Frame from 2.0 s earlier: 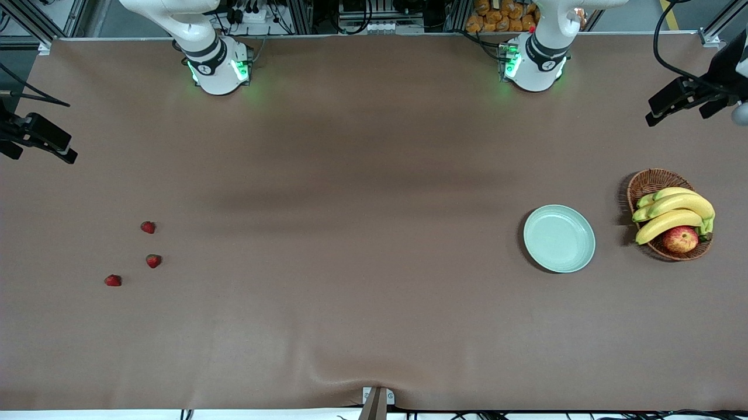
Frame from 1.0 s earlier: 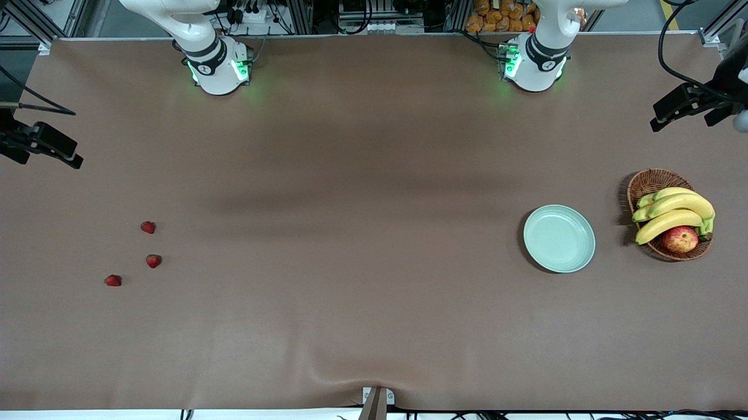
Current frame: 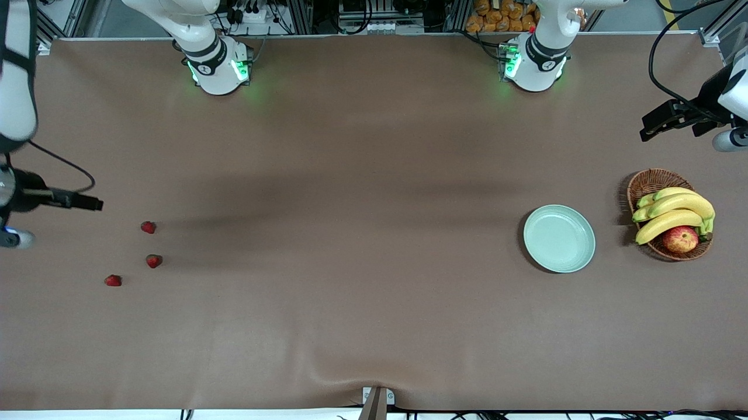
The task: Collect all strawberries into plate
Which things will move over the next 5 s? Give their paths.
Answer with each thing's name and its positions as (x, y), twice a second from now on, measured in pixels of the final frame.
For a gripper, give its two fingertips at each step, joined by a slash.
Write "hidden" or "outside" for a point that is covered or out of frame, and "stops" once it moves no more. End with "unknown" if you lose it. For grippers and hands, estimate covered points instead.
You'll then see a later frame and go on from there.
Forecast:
red strawberry: (153, 260) (153, 260) (153, 260) (154, 260) (156, 260) (158, 260) (209, 262) hidden hidden hidden (435, 222)
robot's left gripper: (644, 138)/(692, 133) (640, 139)/(687, 133) (641, 139)/(689, 134) (639, 152)/(685, 147) (634, 159)/(680, 154) (633, 160)/(679, 154) (628, 160)/(675, 155) (627, 160)/(674, 155) (627, 160)/(673, 155) (623, 161)/(668, 156) (620, 160)/(666, 156)
robot's right gripper: (62, 200)/(100, 206) (85, 240)/(118, 246) (117, 254)/(147, 260) (136, 258)/(159, 263) (148, 260)/(163, 263) (155, 259)/(164, 260) (204, 258)/(213, 262) (279, 258)/(287, 265) (373, 242)/(379, 250) (420, 222)/(426, 229) (428, 212)/(439, 223)

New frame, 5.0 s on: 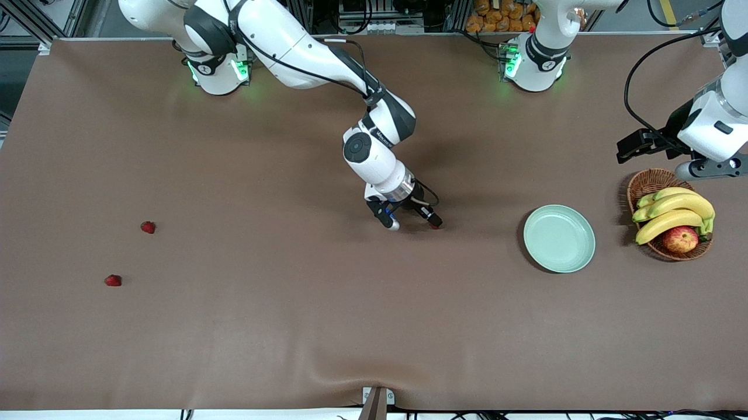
robot's left gripper: (620, 160)/(666, 156) (613, 162)/(657, 157) (527, 197)/(563, 183) (469, 220)/(499, 201) (436, 227)/(458, 204) (422, 235)/(438, 210) (422, 234)/(437, 210) (426, 234)/(441, 211) (427, 231)/(437, 215) (430, 233)/(435, 225) (460, 236)/(466, 226)
robot's right gripper: (428, 212)/(439, 223) (403, 216)/(423, 237) (349, 227)/(372, 248) (287, 223)/(314, 241) (187, 224)/(220, 236) (126, 231)/(160, 239) (117, 229)/(148, 235) (112, 231)/(138, 235) (127, 230)/(149, 232) (135, 226)/(153, 228) (141, 227)/(150, 228)

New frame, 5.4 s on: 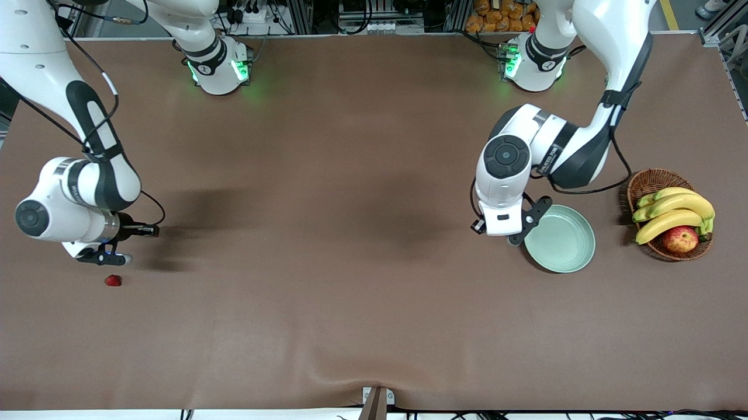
red strawberry: (153, 230) (187, 242) (240, 247) (312, 246) (372, 241) (418, 233) (427, 233) (428, 233) (428, 233) hidden hidden
robot's left gripper: (488, 225)/(496, 216) (520, 220)/(530, 213) (546, 219)/(557, 214) (556, 223)/(567, 220) (557, 227)/(568, 225) (558, 228)/(572, 225) (554, 229)/(584, 223) (535, 232)/(563, 224) (498, 238)/(525, 225) (442, 236)/(468, 223) (423, 237)/(449, 225)
robot's right gripper: (146, 230)/(155, 230) (169, 242)/(178, 244) (236, 244)/(243, 249) (311, 243)/(317, 250) (379, 235)/(384, 243) (417, 229)/(422, 236) (422, 217)/(436, 235) (364, 238)/(382, 261) (268, 256)/(294, 274) (171, 268)/(203, 278) (102, 272)/(136, 273)

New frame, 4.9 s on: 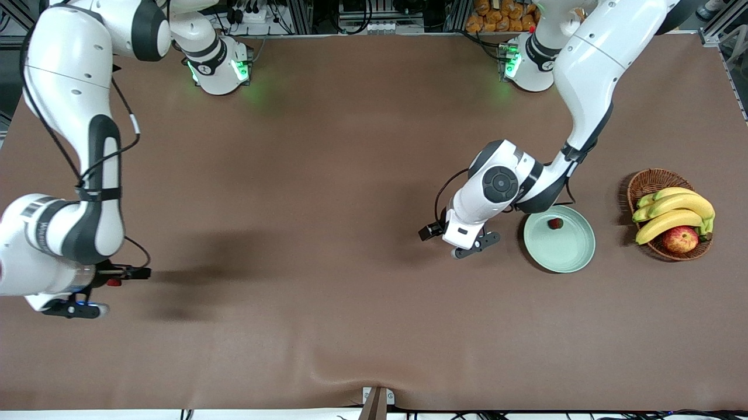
red strawberry: hidden hidden hidden hidden hidden (451, 238) hidden hidden (573, 246) (569, 252) hidden
red strawberry: (113, 280) (113, 280) (113, 280) (113, 280) (113, 280) (116, 280) (152, 280) (188, 280) (253, 284) (339, 279) (374, 256)
robot's left gripper: (426, 237)/(452, 226) (415, 237)/(441, 225) (420, 238)/(442, 229) (418, 236)/(432, 231) (424, 239)/(434, 236) (464, 240)/(474, 235) (542, 236)/(554, 234) (565, 232)/(577, 233) (567, 239)/(591, 242) (560, 240)/(592, 245) (559, 240)/(591, 244)
robot's right gripper: (113, 270)/(147, 273) (74, 280)/(110, 278) (87, 278)/(113, 277) (99, 282)/(116, 281) (102, 282)/(117, 281) (106, 283)/(116, 282) (124, 281)/(133, 281) (183, 279)/(191, 282) (246, 279)/(252, 286) (336, 279)/(341, 287) (403, 250)/(407, 258)

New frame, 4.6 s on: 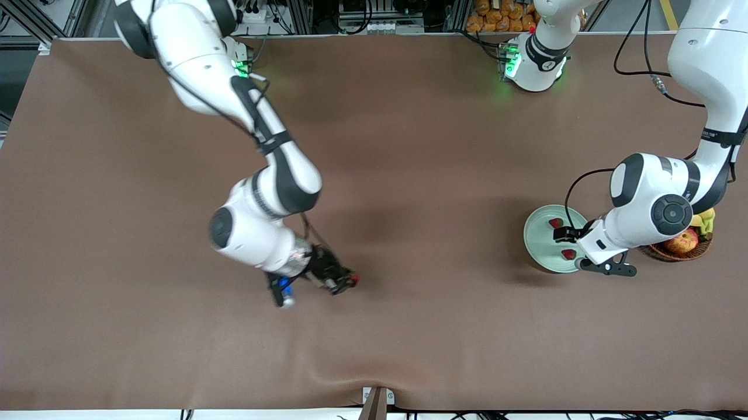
red strawberry: (353, 278) (378, 252) (403, 226) (422, 206) (422, 205) (422, 203) hidden hidden hidden hidden hidden
robot's left gripper: (559, 240)/(592, 245) (559, 240)/(591, 244) (548, 240)/(580, 243) (510, 237)/(542, 235) (476, 232)/(507, 226) (442, 224)/(468, 207) (425, 215)/(446, 194) (420, 211)/(434, 188) (420, 211)/(431, 191) (419, 212)/(429, 195) (417, 207)/(422, 198)
robot's right gripper: (349, 275)/(354, 283) (409, 244)/(413, 252) (415, 226)/(425, 242) (375, 229)/(391, 254) (313, 227)/(336, 250) (284, 227)/(308, 250) (230, 238)/(253, 260) (156, 233)/(186, 247) (88, 205)/(125, 217) (58, 172)/(96, 184) (24, 169)/(69, 181)

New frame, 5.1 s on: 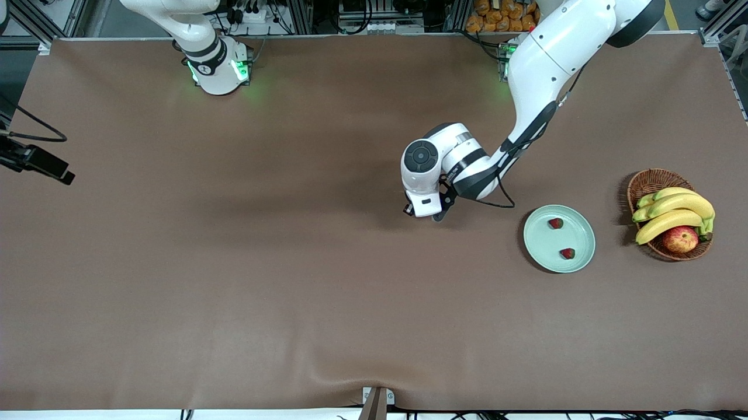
robot's left gripper: (417, 207)/(422, 198) (418, 211)/(423, 203) (436, 235)/(441, 226) (476, 243)/(482, 234) (517, 241)/(524, 232) (531, 235)/(539, 229) (535, 235)/(548, 227) (533, 237)/(559, 220) (539, 236)/(569, 217) (575, 233)/(612, 215) (571, 221)/(612, 206)

